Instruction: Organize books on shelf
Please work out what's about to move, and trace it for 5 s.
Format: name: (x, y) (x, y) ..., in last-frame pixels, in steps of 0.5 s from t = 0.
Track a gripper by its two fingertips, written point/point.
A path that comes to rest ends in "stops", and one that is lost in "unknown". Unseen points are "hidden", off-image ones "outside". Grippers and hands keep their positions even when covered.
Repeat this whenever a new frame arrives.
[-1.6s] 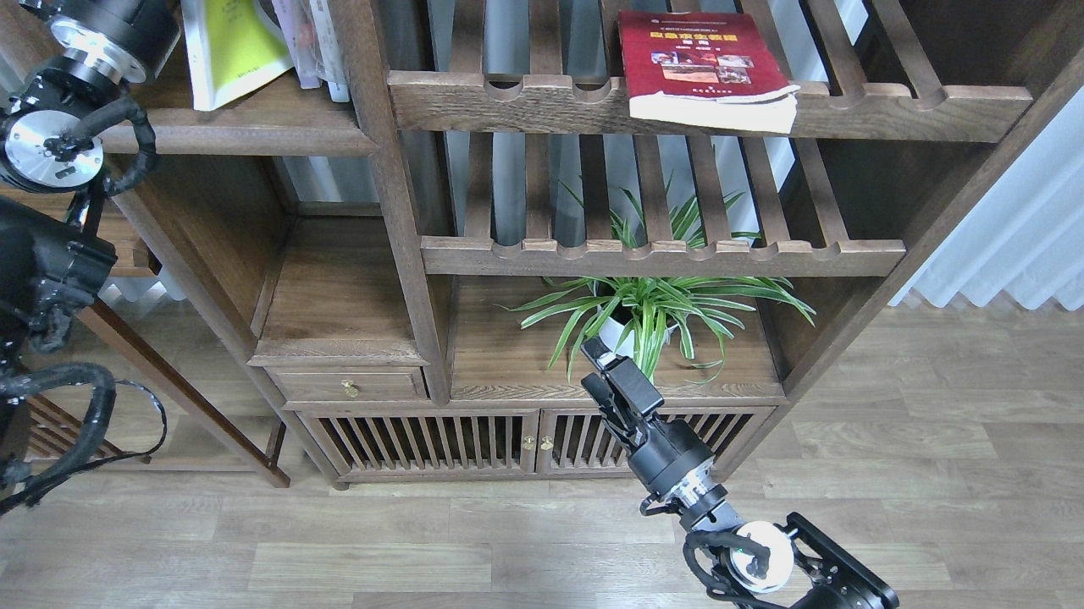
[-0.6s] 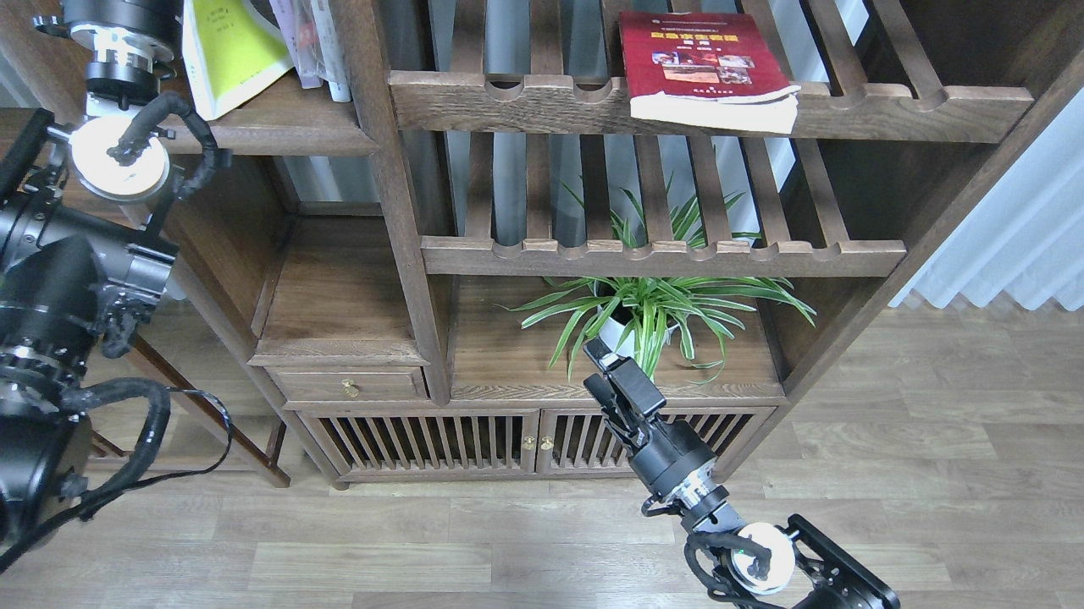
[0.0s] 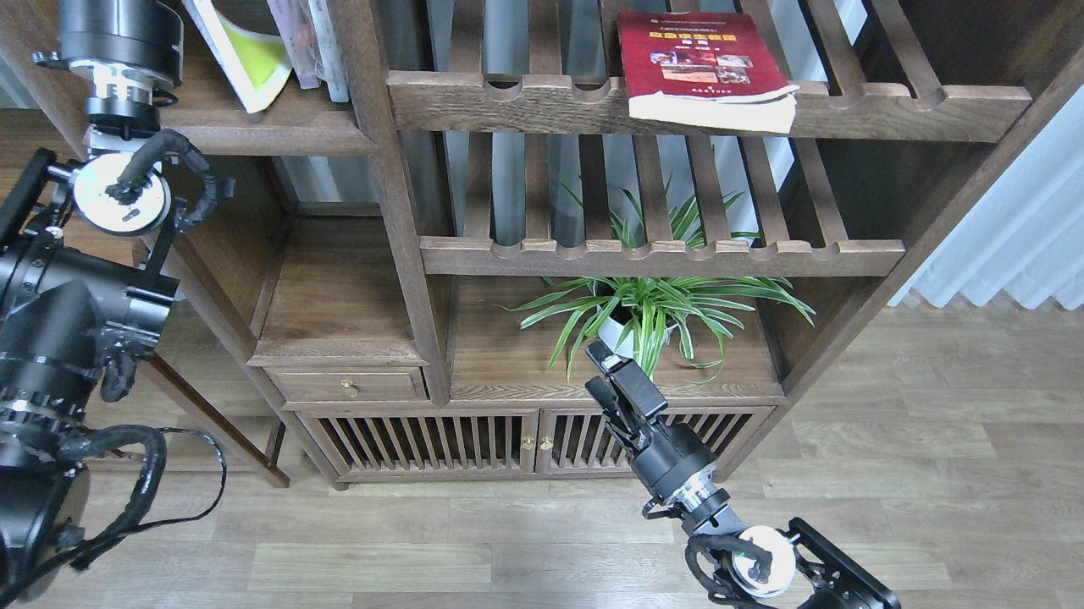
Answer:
yellow-green book: (235, 39) (219, 40) (203, 40) (191, 41) stops
robot's left gripper: outside outside outside/(215, 10) (126, 161)/(234, 169) (192, 292)/(283, 301) (176, 335)/(264, 341) (176, 372)/(260, 377) (178, 369)/(262, 375) (176, 377)/(261, 382) (169, 378)/(254, 383) (162, 388)/(248, 392)
robot's right gripper: (621, 339)/(562, 376) (623, 338)/(563, 374) (622, 339)/(562, 375) (630, 336)/(569, 368) (612, 300)/(545, 336) (611, 177)/(534, 217) (692, 110)/(611, 138) (737, 86)/(653, 107) (724, 73)/(661, 88) (716, 77)/(710, 78) (729, 78)/(723, 79)

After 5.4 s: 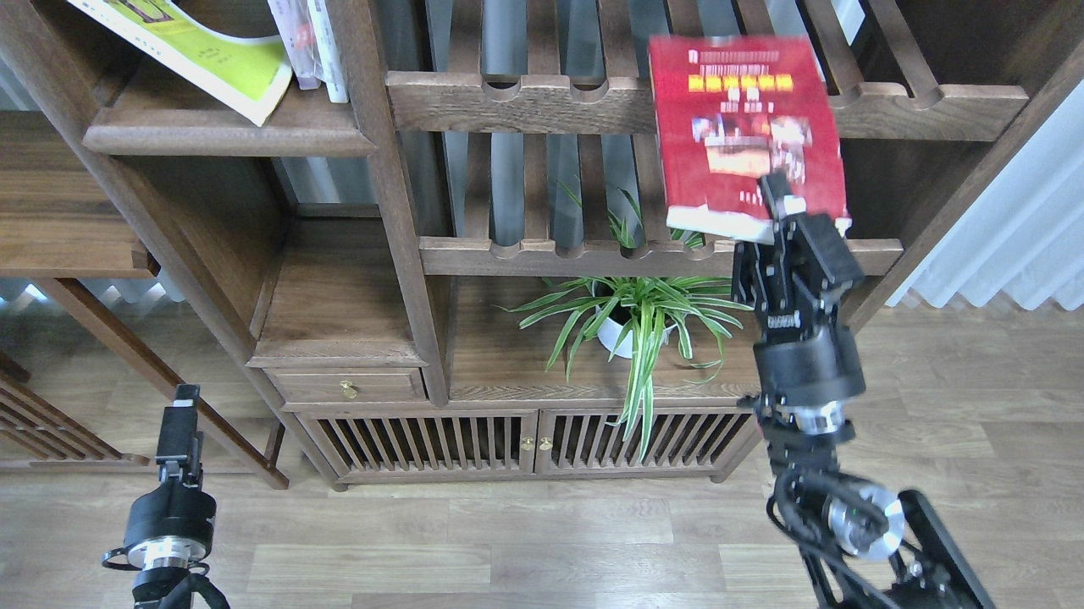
red book: (749, 137) (753, 285) (603, 404) (556, 436) (517, 463) (514, 454) (501, 437) (486, 428) (488, 428) (503, 421) (503, 426)
robot's left gripper: (161, 400)/(246, 403) (173, 410)/(256, 415) (230, 441)/(302, 464) (207, 442)/(275, 473) (247, 406)/(316, 436) (267, 392)/(315, 451) (352, 371)/(412, 408) (426, 390)/(485, 426) (456, 389)/(511, 421) (473, 391)/(521, 422) (473, 387)/(531, 428)
robot's right gripper: (764, 160)/(759, 161) (762, 323)/(758, 324) (633, 416)/(628, 418) (575, 437)/(569, 441) (542, 469)/(535, 476) (538, 456)/(530, 463) (524, 440)/(515, 448) (511, 435)/(502, 442) (508, 441)/(499, 449) (500, 449)/(491, 457) (499, 457)/(491, 465)

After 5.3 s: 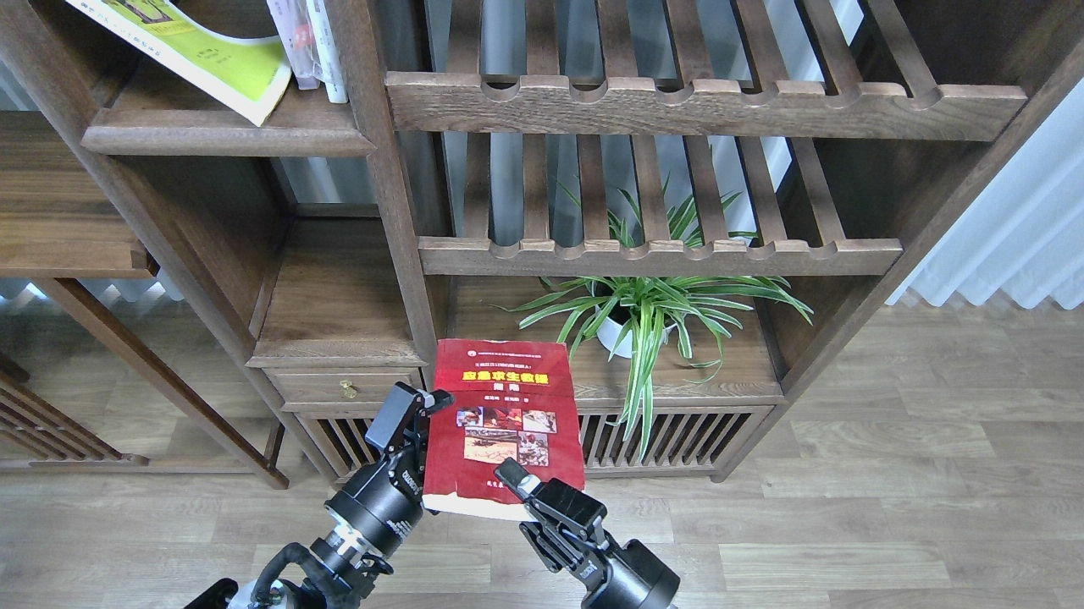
red book: (503, 428) (507, 422) (521, 413) (554, 407) (580, 410) (557, 433) (529, 446) (509, 465) (490, 492) (492, 512) (500, 530)
robot's left gripper: (462, 382)/(521, 421) (463, 365)/(523, 402) (478, 354)/(537, 394) (474, 368)/(532, 411) (464, 386)/(519, 433) (438, 406)/(488, 462) (442, 426)/(487, 489) (439, 435)/(483, 500) (452, 462)/(493, 529) (474, 481)/(500, 521) (502, 528)/(504, 533)
robot's right gripper: (498, 459)/(490, 467) (501, 458)/(492, 466) (496, 465)/(487, 474) (549, 446)/(542, 454) (573, 464)/(567, 473) (547, 462)/(543, 472) (524, 482)/(520, 492) (500, 523)/(497, 532) (488, 525)/(484, 534) (486, 552)/(483, 562) (487, 574)/(482, 591)

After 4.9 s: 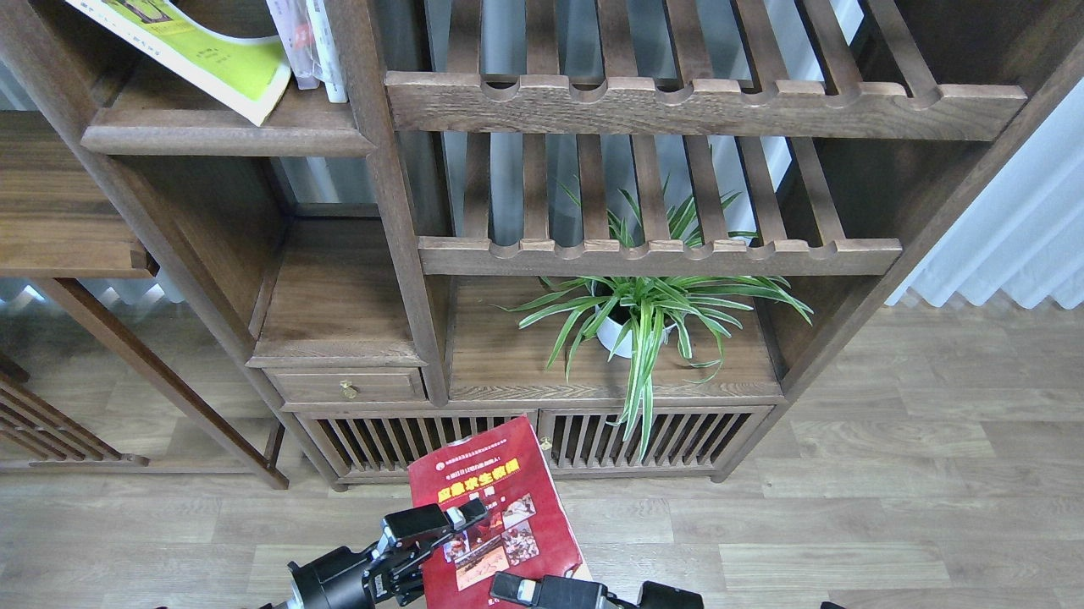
red book: (500, 531) (496, 531) (408, 514) (310, 490) (288, 391) (266, 288) (250, 179) (236, 41) (240, 13) (210, 7) (194, 16)
robot's left gripper: (499, 521)/(502, 527) (489, 521)/(491, 525) (394, 537)/(395, 541) (318, 477)/(320, 480) (270, 419)/(273, 422) (275, 262)/(278, 265) (273, 120)/(276, 123) outside outside outside outside
robot's right gripper: (486, 574)/(483, 585) (537, 516)/(507, 604) (607, 457)/(571, 523) (590, 444)/(553, 511) (601, 443)/(565, 507) (599, 445)/(563, 508) stops

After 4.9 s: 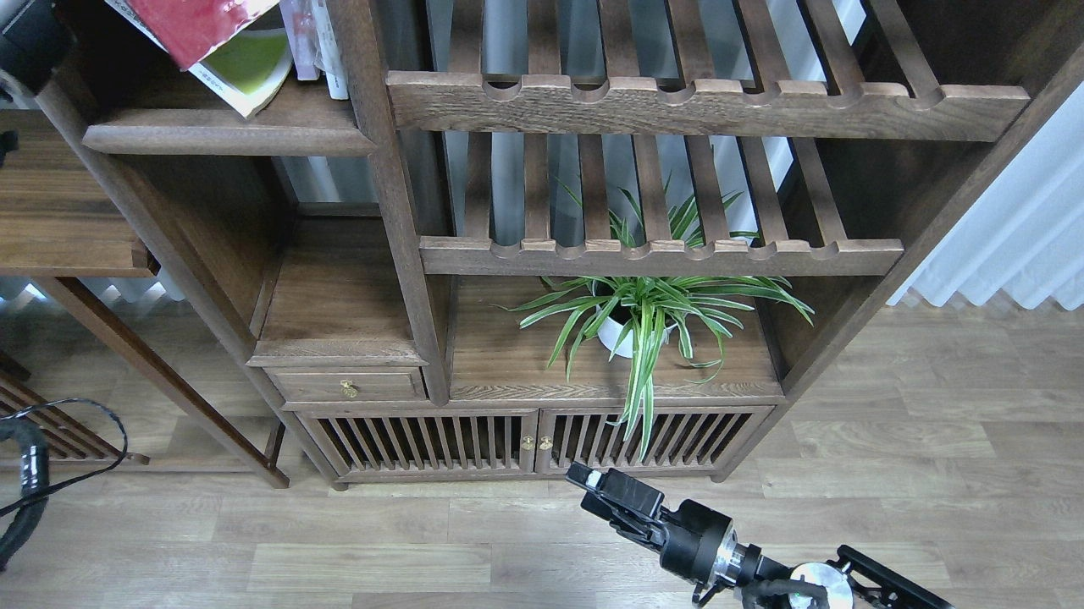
red book: (195, 14) (193, 25) (208, 18) (216, 7) (231, 28) (235, 41) (209, 54) (183, 54) (232, 41) (241, 35) (246, 36)
robot's left gripper: outside outside outside outside outside outside outside/(213, 56) outside/(198, 33) outside outside outside
robot's right gripper: (593, 447)/(557, 510) (590, 447)/(554, 510) (587, 447)/(551, 511) (586, 448)/(550, 511) (587, 450)/(551, 513) (586, 450)/(549, 514) (586, 434)/(542, 491) stops

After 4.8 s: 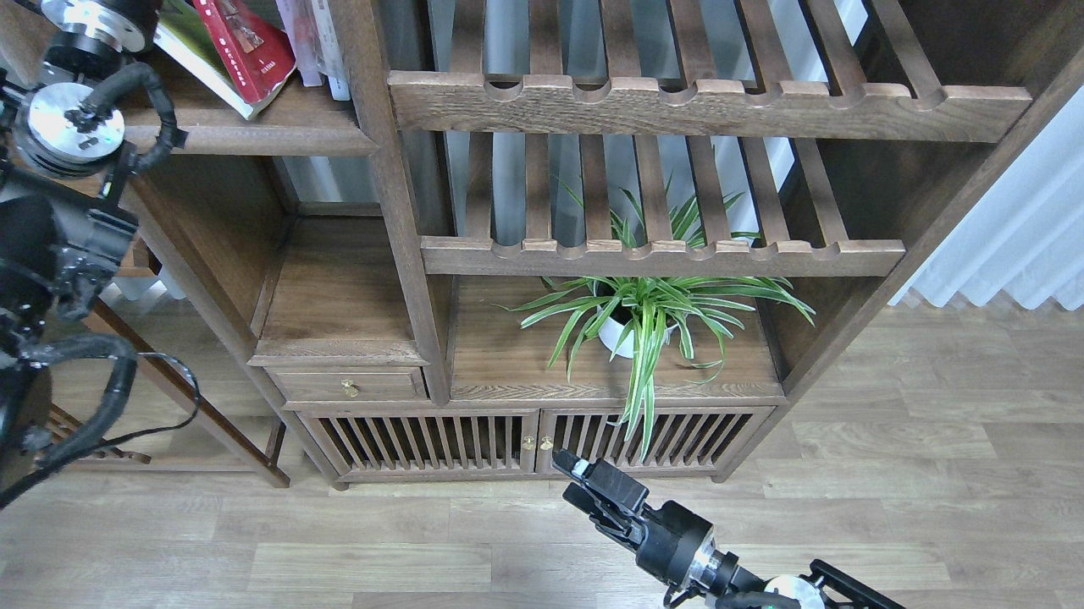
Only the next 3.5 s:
red book: (242, 34) (253, 40) (264, 43) (271, 47) (232, 63) (235, 136) (301, 271) (420, 583)
robot's left gripper: outside outside outside outside (200, 9)/(302, 62) (174, 139)/(273, 180) (224, 195)/(224, 195) (218, 305)/(218, 305)

